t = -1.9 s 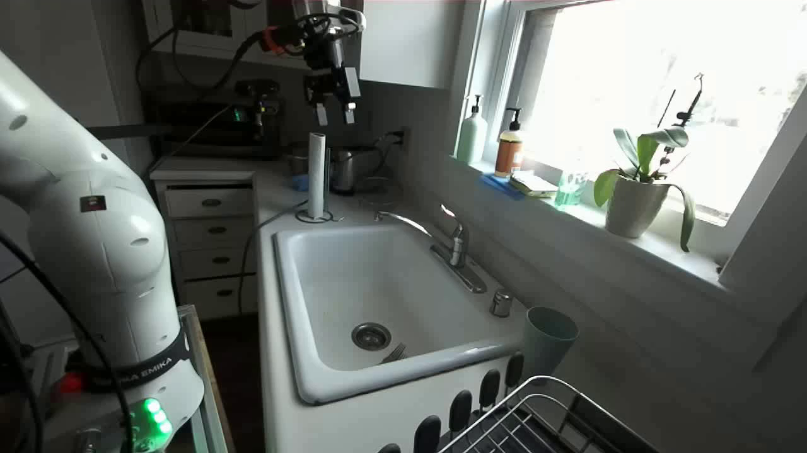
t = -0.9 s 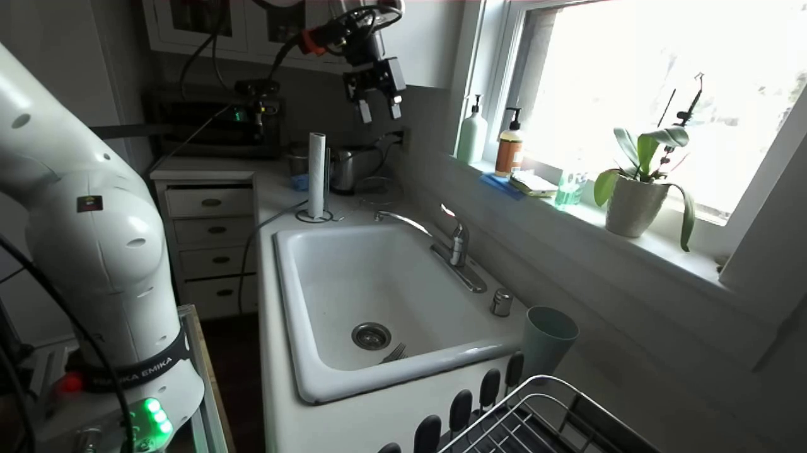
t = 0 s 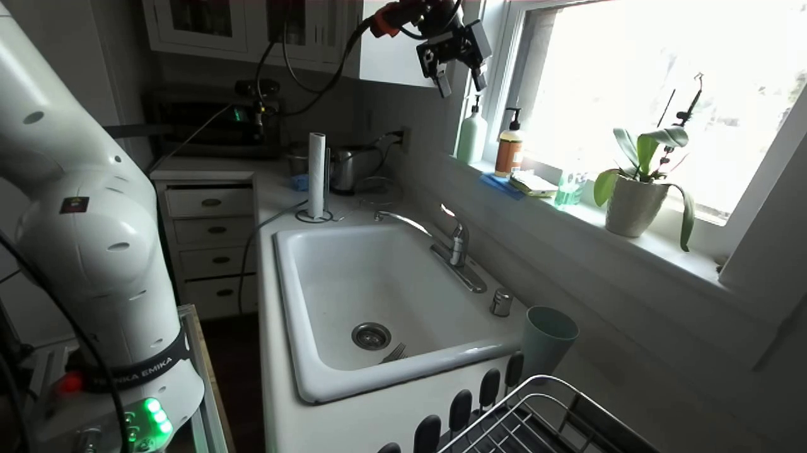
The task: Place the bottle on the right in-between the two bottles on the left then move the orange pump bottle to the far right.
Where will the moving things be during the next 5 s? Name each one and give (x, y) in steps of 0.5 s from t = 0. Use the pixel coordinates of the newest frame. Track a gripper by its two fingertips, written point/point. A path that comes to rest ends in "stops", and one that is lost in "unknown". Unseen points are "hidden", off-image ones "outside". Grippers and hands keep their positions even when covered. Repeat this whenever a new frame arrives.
gripper: (482, 89)/(450, 96) (487, 92)/(455, 98) (531, 111)/(498, 113) (562, 125)/(528, 124) (581, 131)/(547, 129) (594, 142)/(561, 138) (589, 149)/(562, 144) (593, 148)/(565, 143) (592, 154)/(568, 149) (586, 158)/(576, 156) (585, 157)/(575, 155)

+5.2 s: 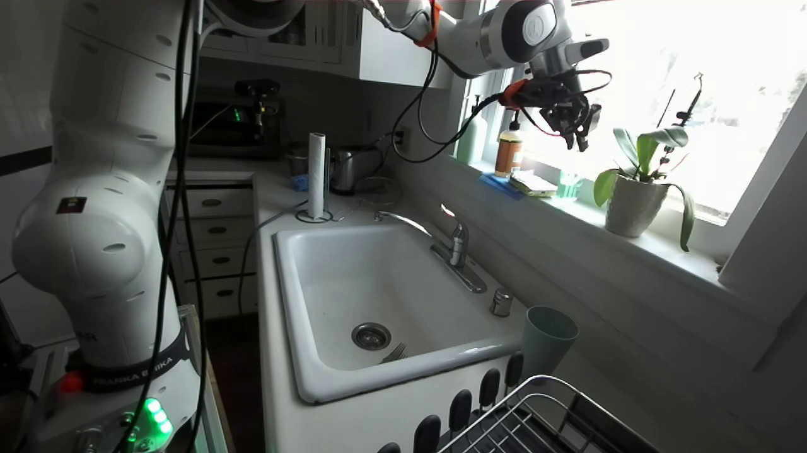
clear bottle with green liquid: (571, 174) (556, 151) (504, 152) (460, 154) (456, 156) (459, 152) (462, 148) (470, 146) (478, 144) stops
gripper: (583, 150)/(573, 148) (571, 123)/(559, 123) (519, 125)/(509, 124) (474, 135)/(466, 132) (470, 139)/(462, 136) (468, 138)/(460, 135) (474, 129)/(465, 127) (476, 129)/(468, 126) (488, 124)/(479, 122) (491, 128)/(483, 126) (494, 128)/(486, 127)

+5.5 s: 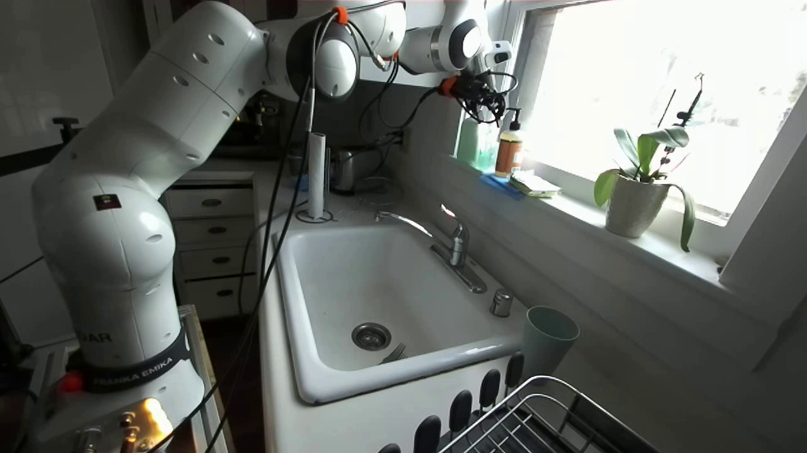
orange pump bottle: (509, 147) (509, 147) (509, 147) (509, 147) (509, 147) (509, 147) (509, 147) (510, 147) (511, 146) (520, 129) (540, 114)
gripper: (498, 125)/(482, 122) (501, 121)/(478, 116) (495, 123)/(473, 118) (492, 104)/(469, 100) (513, 88)/(490, 85) (524, 106)/(502, 102) (524, 115)/(505, 110) (519, 119)/(511, 117) (518, 118)/(515, 117) (525, 101)/(521, 101) (549, 77)/(545, 77)

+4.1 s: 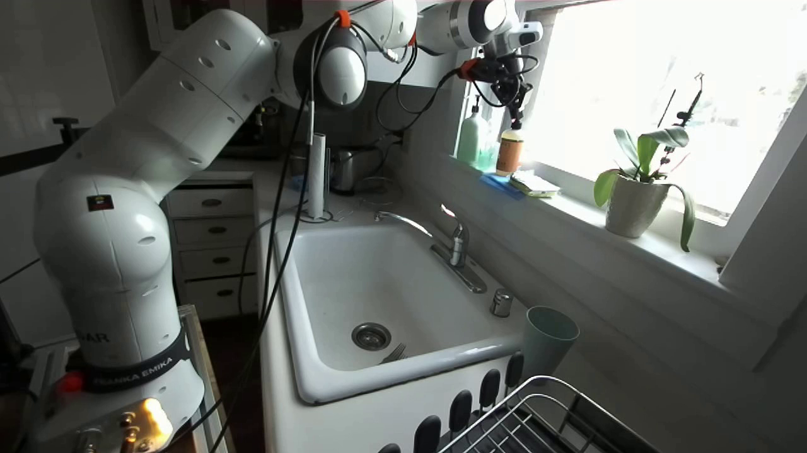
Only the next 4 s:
orange pump bottle: (511, 146) (521, 126) (545, 113) (574, 113) (588, 124) (586, 142) (582, 160) (580, 168) (579, 173)
gripper: (518, 118)/(515, 117) (527, 97)/(523, 96) (555, 75)/(550, 75) (591, 71)/(587, 71) (608, 82)/(603, 82) (605, 103)/(600, 102) (603, 120)/(598, 119) (599, 136)/(594, 135) (605, 120)/(584, 116)

